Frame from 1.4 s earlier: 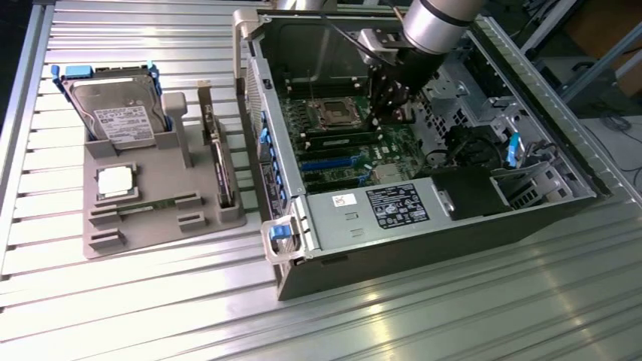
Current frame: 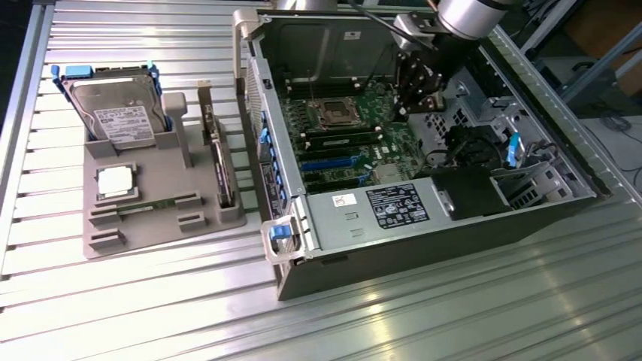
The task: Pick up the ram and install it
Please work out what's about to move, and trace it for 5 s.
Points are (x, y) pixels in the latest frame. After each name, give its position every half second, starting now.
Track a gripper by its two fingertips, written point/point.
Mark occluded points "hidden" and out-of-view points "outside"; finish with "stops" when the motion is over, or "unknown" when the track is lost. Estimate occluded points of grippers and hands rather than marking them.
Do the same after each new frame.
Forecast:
black robot gripper: (395, 117)/(399, 120) (406, 113)/(410, 116) (415, 103)/(419, 106) (420, 94)/(424, 96) (421, 93)/(425, 95) (421, 92)/(426, 94) (422, 90)/(426, 92) stops

